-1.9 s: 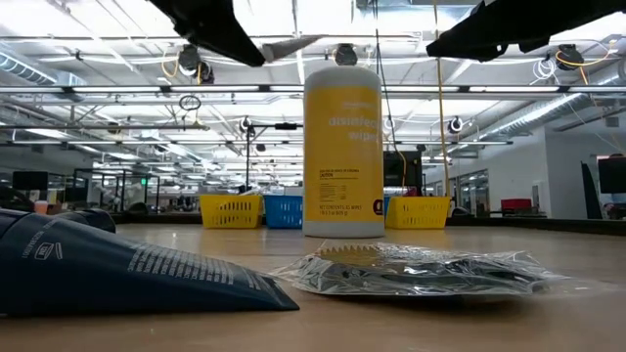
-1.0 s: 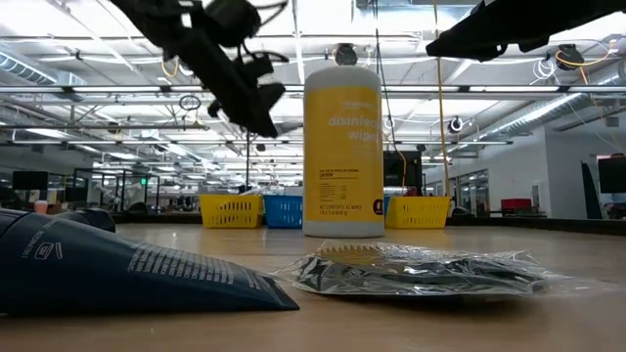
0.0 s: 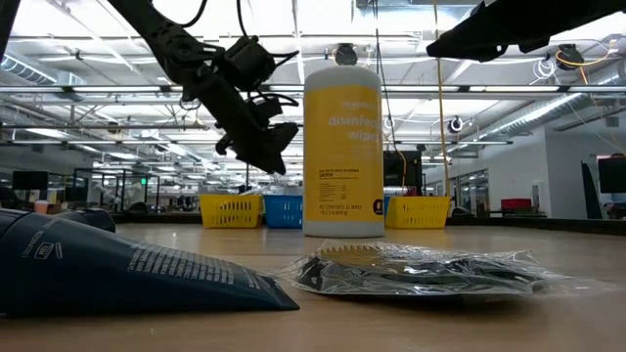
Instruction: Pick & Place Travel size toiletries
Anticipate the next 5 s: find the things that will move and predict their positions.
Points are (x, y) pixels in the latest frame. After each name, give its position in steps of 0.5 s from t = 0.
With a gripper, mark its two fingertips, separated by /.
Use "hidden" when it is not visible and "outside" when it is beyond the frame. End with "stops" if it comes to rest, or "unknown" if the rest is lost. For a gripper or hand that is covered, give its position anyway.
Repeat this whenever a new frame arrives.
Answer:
dark blue toiletry tube: (70, 224) (70, 224) (70, 224) (70, 224) (70, 224) (70, 224) (70, 224) hidden hidden (94, 221) (220, 137)
robot's left gripper: (276, 173)/(284, 173) (273, 170)/(284, 171) (251, 141)/(260, 133) (210, 128)/(221, 111) (131, 140)/(148, 119) (74, 189)/(98, 168) (71, 215)/(108, 193) (54, 275)/(97, 261) (38, 280)/(57, 274) (112, 247)/(126, 241) (257, 143)/(269, 132)

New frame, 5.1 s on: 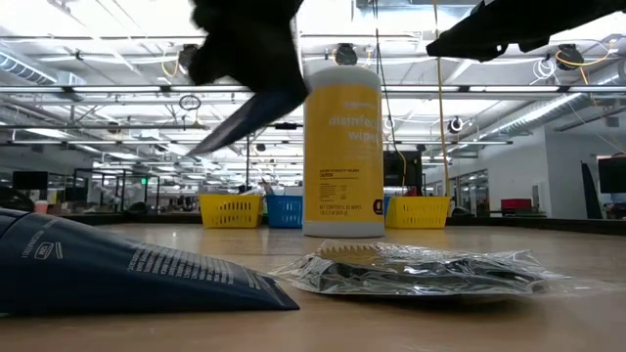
dark blue toiletry tube: (251, 116) (298, 74) (344, 31) (373, 4) (377, 2) (380, 3) (380, 3) (381, 3) (387, 10) (396, 46) (401, 104)
robot's left gripper: (289, 111)/(301, 99) (354, 12)/(366, 2) outside outside outside outside outside outside outside outside outside
robot's right gripper: (443, 43)/(432, 53) (439, 33)/(429, 45) (424, 38)/(421, 49) (401, 24)/(404, 38) (391, 13)/(396, 28) (376, 24)/(382, 33) (379, 27)/(379, 27) (379, 27)/(379, 27) (389, 27)/(389, 27) (406, 72)/(406, 72) (415, 122)/(415, 122)

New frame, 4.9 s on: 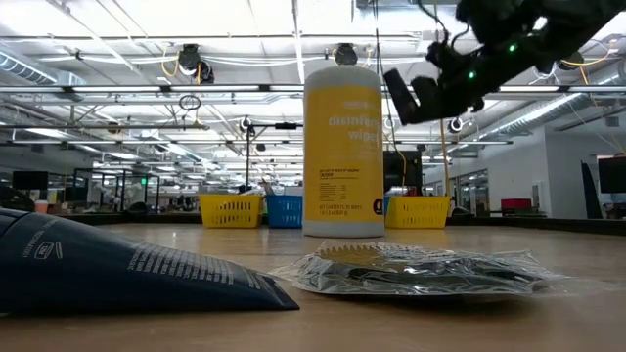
dark blue toiletry tube: (401, 96) (401, 136) (402, 153) hidden hidden hidden hidden hidden hidden hidden hidden
robot's left gripper: outside (291, 39)/(312, 37) (287, 50)/(308, 49) (287, 50)/(308, 49) (289, 55)/(309, 53) (291, 67)/(309, 61) (237, 66)/(233, 31) (113, 114)/(78, 38) (35, 204)/outside (52, 301)/outside (1, 332)/outside
robot's right gripper: (414, 113)/(414, 113) (418, 151)/(418, 151) (421, 169)/(421, 169) (420, 169)/(423, 168) (407, 159)/(410, 160) (405, 106)/(405, 109) (421, 74)/(417, 81) stops

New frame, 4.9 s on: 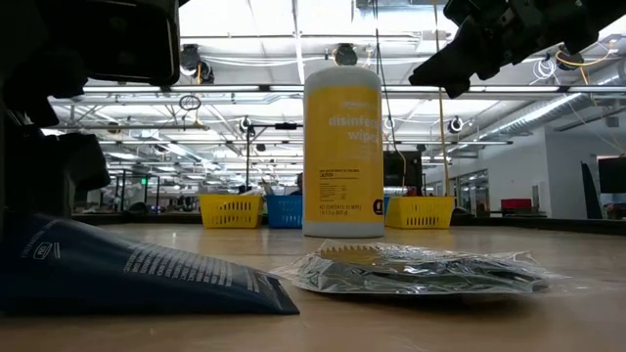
navy tube with white print: (112, 269) (113, 267) (129, 187) (214, 53) (276, 25) (306, 19) (317, 18) (318, 18) (317, 16) (318, 16) (319, 10)
robot's left gripper: (2, 331)/outside outside (57, 226)/(35, 212) (201, 56)/(198, 36) (263, 40)/(267, 35) (294, 31)/(300, 29) (297, 37)/(303, 36) stops
robot's right gripper: (418, 73)/(414, 78) (418, 73)/(414, 78) (418, 73)/(414, 79) (421, 80)/(417, 86) (410, 46)/(407, 55) (407, 17)/(403, 29) (386, 3)/(381, 16) outside/(375, 6) outside/(357, 9) outside/(356, 1) outside

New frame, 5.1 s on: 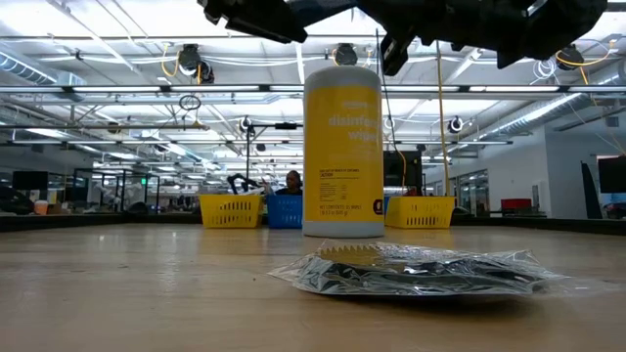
navy tube with white print: (320, 9) (337, 5) (366, 52) (395, 100) (406, 157) (412, 175) hidden hidden hidden hidden hidden
robot's left gripper: (295, 40)/(305, 38) (294, 35)/(306, 33) (296, 36)/(308, 31) (296, 36)/(308, 31) (296, 39)/(310, 33) (296, 39)/(309, 34) (296, 39)/(309, 34) (296, 35)/(308, 28) (284, 64)/(283, 39) (292, 192)/(298, 174) (314, 247)/(322, 229)
robot's right gripper: outside outside (396, 16)/(396, 16) (411, 77)/(411, 77) (420, 133)/(420, 133) (423, 151)/(423, 151) (420, 151)/(425, 150) (408, 133)/(412, 133) (421, 104)/(420, 109) (452, 90)/(444, 99) (457, 80)/(447, 89)

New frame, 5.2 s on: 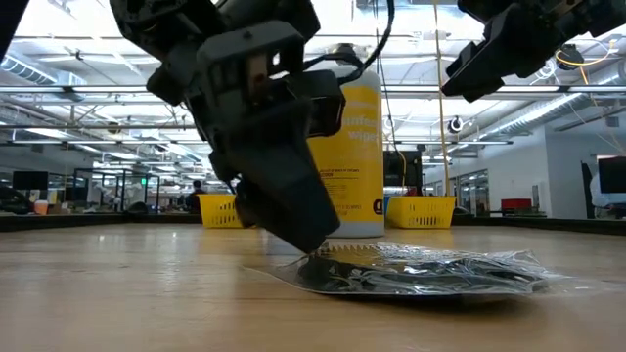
black oval item in clear wrapper: (423, 273) (421, 262) (411, 255) (379, 207) (355, 128) (323, 64) (280, 32) (245, 74) (233, 126) (230, 153) (228, 157)
robot's left gripper: (323, 252)/(328, 227) (333, 260)/(337, 230) (334, 268)/(334, 267) (349, 161)/(349, 161) (331, 58)/(331, 58) (312, 2)/(312, 2) outside (244, 35)/(244, 35) (236, 90)/(236, 90) (228, 125)/(228, 125) (223, 129)/(223, 129)
robot's right gripper: (457, 81)/(447, 90) (457, 81)/(447, 90) (457, 81)/(447, 90) (458, 81)/(448, 89) (456, 76)/(445, 85) (455, 75)/(445, 84) (457, 84)/(446, 93) (448, 71)/(438, 80) stops

